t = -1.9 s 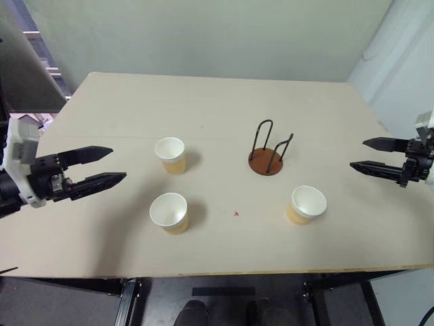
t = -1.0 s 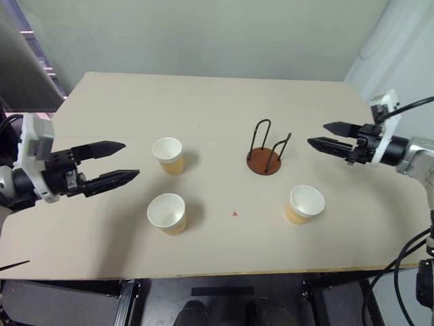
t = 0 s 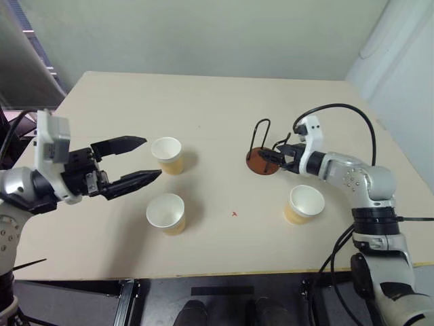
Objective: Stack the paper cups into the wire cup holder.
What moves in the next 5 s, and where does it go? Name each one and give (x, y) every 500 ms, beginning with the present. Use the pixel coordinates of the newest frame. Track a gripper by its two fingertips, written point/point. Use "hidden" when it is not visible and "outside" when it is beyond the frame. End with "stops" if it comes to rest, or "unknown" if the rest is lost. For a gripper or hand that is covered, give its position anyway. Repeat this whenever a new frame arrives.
wire cup holder with wooden base: (267, 152) (264, 160) (249, 187) (235, 211) (231, 209) stops
paper cup: (305, 204) (305, 204) (305, 204) (305, 204) (305, 204) (305, 204) (305, 204) (304, 204) (302, 203) (285, 195) (257, 187)
left gripper: (147, 141)/(162, 171) (152, 144)/(166, 176) (167, 159)/(174, 195) (177, 182)/(179, 220) (181, 186)/(181, 225) (182, 185)/(183, 225) (184, 186)/(184, 226) (184, 188)/(184, 227) (183, 188)/(184, 226) (180, 187)/(181, 225) (176, 188)/(179, 225)
right gripper: (275, 147)/(258, 152) (266, 153)/(257, 156) (247, 178)/(243, 182) (233, 206)/(231, 211) (233, 210)/(234, 215) (237, 203)/(242, 223) (276, 180)/(288, 214) (300, 186)/(307, 215) (299, 204)/(300, 217) (286, 198)/(285, 208) (259, 189)/(262, 199)

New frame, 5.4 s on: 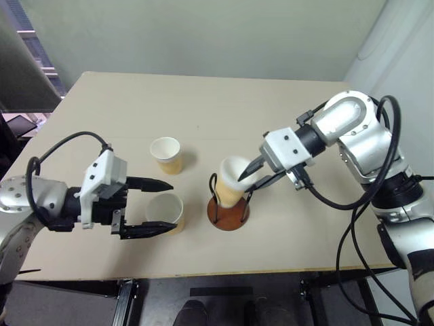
paper cup: (235, 181) (231, 197) (231, 198) (231, 198) (231, 198) (237, 198) (238, 199) (233, 200) (237, 201) (239, 201) (241, 201)
paper cup: (167, 213) (167, 213) (167, 213) (167, 213) (194, 155) (236, 157) (233, 178) (229, 187) (237, 194) (239, 194) (243, 194)
paper cup: (169, 156) (169, 156) (169, 156) (169, 156) (169, 156) (176, 155) (176, 155) (176, 155) (176, 155) (176, 155) (180, 155)
left gripper: (174, 188)/(178, 225) (169, 176)/(169, 211) (176, 184)/(172, 212) (179, 194)/(177, 207) (201, 132)/(203, 139) (245, 132)/(248, 141) (249, 160)/(248, 167) (246, 175)/(244, 181) (258, 158)/(237, 188) (193, 121)/(191, 149) (185, 124)/(186, 150)
right gripper: (238, 181)/(244, 192) (275, 151)/(284, 189) (315, 144)/(320, 198) (330, 142)/(333, 201) (331, 135)/(332, 192) (332, 137)/(331, 190) (334, 141)/(330, 194) (330, 148)/(324, 200) (331, 150)/(325, 202) (323, 145)/(321, 194) (324, 152)/(322, 202)

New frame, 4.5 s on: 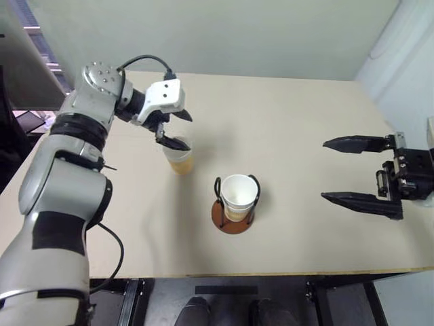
paper cup: (176, 155) (180, 155) (181, 154) (182, 153) (217, 129) (237, 159) (238, 181) (242, 186) stops
left gripper: (193, 121)/(191, 149) (185, 124)/(186, 150) (184, 131)/(185, 147) (183, 137)/(184, 143) (222, 109)/(224, 117) (250, 138)/(250, 146) (255, 163)/(253, 171) (262, 164)/(247, 181) (253, 137)/(233, 168) (168, 169)/(161, 197) (142, 175)/(143, 201)
right gripper: (323, 145)/(321, 194) (324, 152)/(322, 202) (328, 152)/(324, 202) (332, 152)/(326, 203) (329, 150)/(324, 201) (336, 151)/(330, 203) (338, 153)/(330, 206) (336, 155)/(328, 207) (333, 154)/(326, 203) (349, 162)/(344, 197) (346, 165)/(346, 199)

